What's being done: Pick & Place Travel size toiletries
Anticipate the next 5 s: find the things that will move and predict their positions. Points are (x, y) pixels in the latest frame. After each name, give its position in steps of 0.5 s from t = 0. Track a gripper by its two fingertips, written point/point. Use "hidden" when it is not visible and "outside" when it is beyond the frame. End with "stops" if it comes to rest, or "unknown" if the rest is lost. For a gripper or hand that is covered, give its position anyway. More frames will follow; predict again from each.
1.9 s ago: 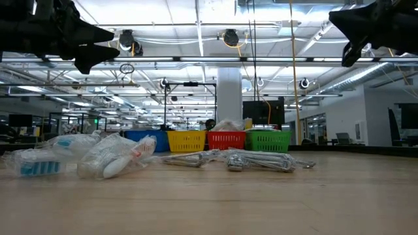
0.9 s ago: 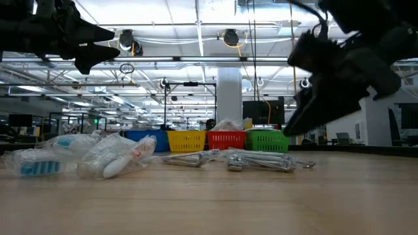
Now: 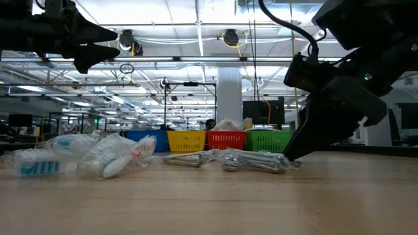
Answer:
plastic-wrapped metal toiletry tool: (286, 162) (301, 160) (307, 160) (308, 161) (300, 153) (273, 124) (259, 96) (258, 84) stops
robot's left gripper: (122, 52)/(119, 37) (122, 52)/(119, 38) (122, 52)/(119, 38) (122, 53)/(119, 38) (123, 56)/(120, 38) (137, 68)/(136, 51) (189, 65)/(194, 48) (244, 82)/(255, 62) (251, 84)/(262, 64) (254, 77)/(258, 71) (255, 74)/(257, 71)
robot's right gripper: (298, 161)/(296, 159) (286, 128)/(287, 132) (295, 141)/(294, 142) (299, 164)/(298, 161) (296, 156)/(295, 155) (264, 113)/(263, 112) (256, 91)/(257, 89) (259, 84)/(260, 81) (258, 80)/(259, 77) (258, 80)/(259, 77) (257, 82)/(261, 73)

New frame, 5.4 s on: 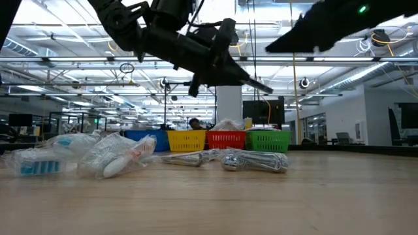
plastic-wrapped metal toiletry tool: (256, 84) (191, 76) (188, 95) (186, 114) hidden hidden hidden hidden hidden hidden hidden
robot's left gripper: (246, 79)/(248, 77) (188, 73)/(191, 73) (187, 100)/(190, 100) (184, 110)/(188, 110) (179, 111)/(190, 110) (205, 56)/(213, 50) (178, 38)/(180, 27) (172, 38)/(174, 26) stops
robot's right gripper: (269, 49)/(275, 46) (302, 48)/(301, 54) (308, 45)/(306, 51) (308, 45)/(306, 51) (308, 45)/(306, 51) (309, 45)/(306, 52) (307, 70)/(303, 75) (272, 116)/(265, 118) (261, 151)/(254, 150) (261, 161)/(257, 160) (258, 153)/(257, 153)

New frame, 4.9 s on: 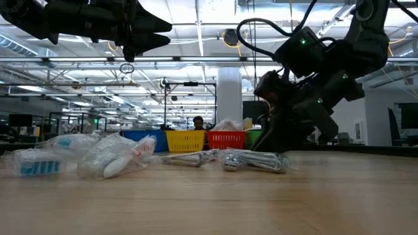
small pale wrapped toiletry: (246, 152) (245, 112) (243, 96) (241, 79) (240, 67) (240, 67) (240, 67) (220, 77) (200, 87) (184, 97) (184, 108)
robot's left gripper: (172, 39)/(174, 28) (174, 47)/(176, 34) (192, 66)/(196, 51) (229, 64)/(235, 48) (236, 70)/(242, 56) (238, 63)/(239, 61) (238, 62)/(239, 59) (233, 66)/(235, 64) (197, 76)/(200, 76) (185, 96)/(187, 95) (185, 117)/(188, 116)
robot's right gripper: (260, 159)/(259, 159) (254, 111)/(254, 110) (249, 75)/(249, 74) (248, 70)/(249, 68) (248, 68)/(249, 67) (248, 68)/(249, 67) (250, 78)/(253, 74) (272, 71)/(275, 70) (298, 71)/(299, 74) (302, 67)/(302, 71) (302, 67)/(302, 70)

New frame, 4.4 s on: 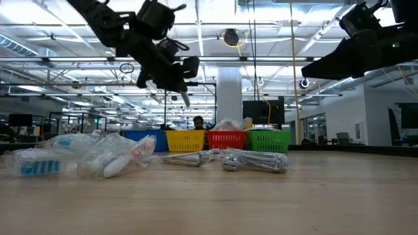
small pale wrapped toiletry: (184, 95) (184, 106) (184, 116) (187, 121) hidden hidden hidden hidden hidden hidden hidden
robot's left gripper: (185, 91)/(187, 90) (185, 114)/(188, 113) (184, 119)/(189, 118) (188, 118)/(193, 117) (184, 122)/(196, 118) (192, 87)/(205, 79) (202, 39)/(208, 25) (206, 12)/outside (202, 35)/(206, 19) stops
robot's right gripper: (302, 68)/(302, 71) (302, 67)/(302, 70) (302, 67)/(302, 71) (302, 67)/(302, 71) (302, 67)/(302, 71) (303, 68)/(303, 71) (304, 66)/(302, 72) (295, 87)/(288, 96) (263, 139)/(262, 137) (276, 147)/(275, 141) (274, 152)/(267, 147)

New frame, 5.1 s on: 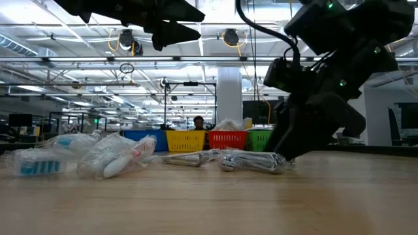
plastic-wrapped metal toiletry tool: (268, 160) (261, 131) (254, 102) (255, 56) (258, 25) (259, 22) (259, 22) (257, 17) (236, 36) (211, 67) (191, 91)
robot's left gripper: (202, 35)/(205, 19) (202, 35)/(205, 19) (203, 38)/(206, 22) (221, 48)/(226, 38) (243, 28)/(251, 14) (254, 22)/(262, 8) (258, 14)/(261, 9) (257, 7)/(258, 6) (241, 24)/(242, 24) (210, 67)/(211, 66) (193, 84)/(194, 83)
robot's right gripper: (273, 155)/(267, 149) (276, 158)/(275, 157) (264, 121)/(264, 121) (253, 51)/(253, 51) (258, 25)/(258, 25) (257, 25)/(257, 26) (257, 26)/(257, 26) (257, 36)/(257, 39) (282, 56)/(282, 61) (314, 63)/(310, 69) (327, 89)/(322, 95)

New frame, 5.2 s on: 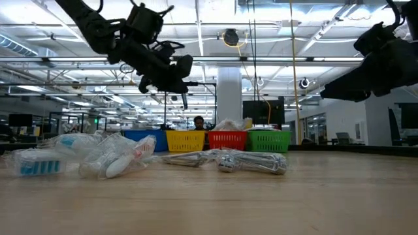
plastic-wrapped metal toiletry tool: (184, 97) (185, 114) hidden hidden hidden hidden hidden hidden hidden hidden hidden
robot's left gripper: (187, 91)/(188, 91) (189, 109)/(190, 109) (189, 129)/(191, 128) (190, 129)/(192, 129) (185, 128)/(197, 127) (189, 85)/(199, 79) (195, 56)/(197, 48) (159, 47)/(152, 33) (153, 45)/(145, 31) stops
robot's right gripper: (327, 91)/(322, 96) (326, 88)/(321, 94) (326, 88)/(321, 94) (326, 88)/(321, 94) (326, 88)/(321, 94) (326, 88)/(321, 94) (326, 88)/(321, 94) (325, 81)/(318, 89) (297, 77)/(289, 86) (264, 129)/(260, 129) (269, 150)/(267, 146)

